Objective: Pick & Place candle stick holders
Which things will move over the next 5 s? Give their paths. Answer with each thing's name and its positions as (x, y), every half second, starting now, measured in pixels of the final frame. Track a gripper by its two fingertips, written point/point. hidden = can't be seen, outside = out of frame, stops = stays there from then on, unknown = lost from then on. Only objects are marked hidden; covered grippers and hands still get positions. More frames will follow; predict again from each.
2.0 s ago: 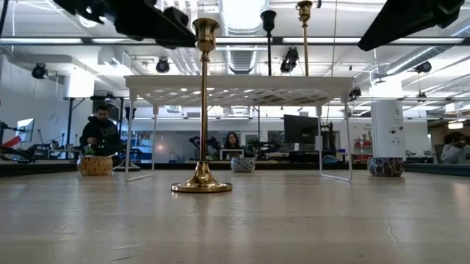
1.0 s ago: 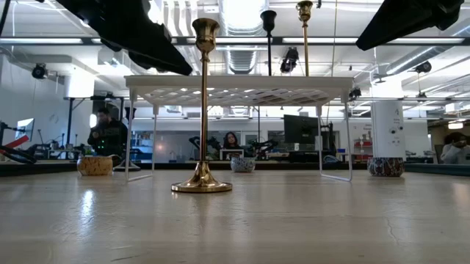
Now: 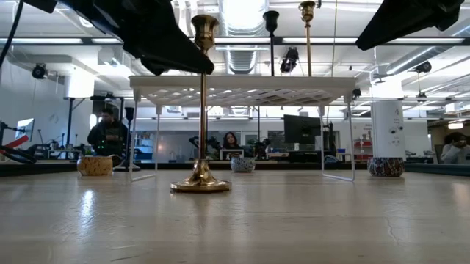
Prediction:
gold candlestick holder: (203, 104) (187, 67) (188, 33) (212, 21) (226, 34) (231, 39) (237, 44) (240, 47) stops
robot's left gripper: (214, 70)/(214, 69) (206, 44)/(206, 43) outside outside (236, 12)/(236, 12) (238, 23)/(238, 23) (244, 30)/(244, 30) (245, 29)/(245, 29) (244, 29)/(244, 29) (244, 31)/(244, 30) (244, 33)/(244, 30)

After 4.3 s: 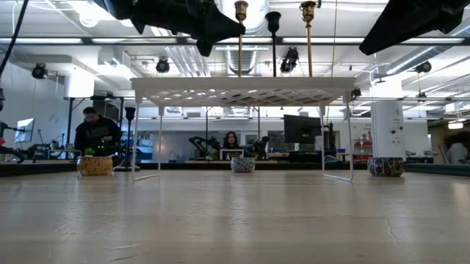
black candlestick holder: (128, 139) (128, 139) (128, 139) (128, 139) (128, 139) (128, 139) (128, 139) (128, 139) (128, 139) (129, 137) (139, 115)
robot's left gripper: (244, 30)/(244, 30) (244, 32)/(244, 29) (239, 41)/(240, 36) (204, 30)/(203, 20) (134, 46)/(140, 43) (111, 92)/(120, 94) (115, 117)/(126, 119) (120, 123)/(131, 124) (126, 132)/(136, 133) (136, 135)/(136, 135) (143, 115)/(143, 115)

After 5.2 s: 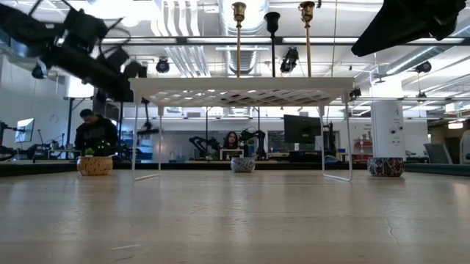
black candlestick holder: (145, 101) (157, 62) (170, 32) (190, 41) (203, 53) (206, 54) (205, 55) (201, 56) (202, 57) (204, 58) (205, 60)
robot's left gripper: (149, 95)/(149, 95) (155, 34)/(155, 33) (177, 29)/(177, 29) (197, 44)/(197, 44) (208, 57)/(208, 56) (212, 55)/(212, 55) (209, 60)/(209, 60) (203, 59)/(203, 59) (208, 61)/(208, 61) (209, 62)/(209, 62) (209, 64)/(209, 63)

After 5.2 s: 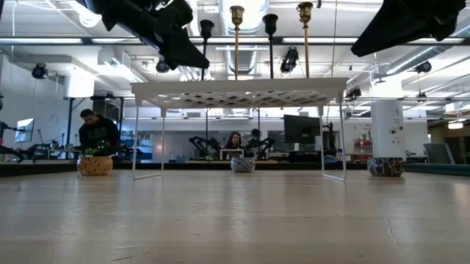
robot's left gripper: (208, 65)/(209, 64) (207, 69)/(207, 65) (183, 69)/(182, 65) (131, 35)/(123, 20) (62, 18)/outside outside outside outside outside outside outside
robot's right gripper: (353, 53)/(355, 54) (353, 53)/(355, 54) (353, 53)/(356, 55) (356, 47)/(358, 48) (362, 40)/(363, 41) (361, 31)/(362, 33) (360, 25)/(361, 28) (359, 24)/(360, 26) (356, 20)/(358, 22) stops

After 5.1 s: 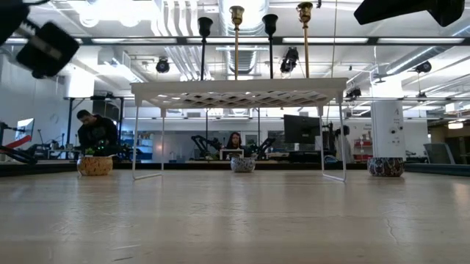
gold candlestick holder: hidden (126, 15) (165, 24) (171, 38) (170, 46) (171, 48) (171, 49) (172, 51) (171, 51) stops
robot's left gripper: outside outside outside (180, 25)/(180, 25) (178, 35)/(178, 35) (179, 37)/(179, 37) (178, 38)/(178, 38) (178, 41)/(178, 41) (181, 43)/(181, 42) (181, 44)/(181, 41) (176, 41)/(176, 33)

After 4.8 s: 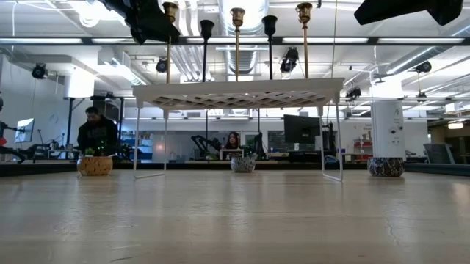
robot's left gripper: (178, 40)/(179, 35) (171, 32)/(169, 21) (146, 14)/outside (129, 25)/(125, 9) (105, 76)/(104, 66) (81, 102)/(77, 100) (89, 118)/(79, 123) (89, 117)/(75, 122) (62, 125)/(58, 130) (81, 130)/(92, 127) (83, 142)/(98, 140)

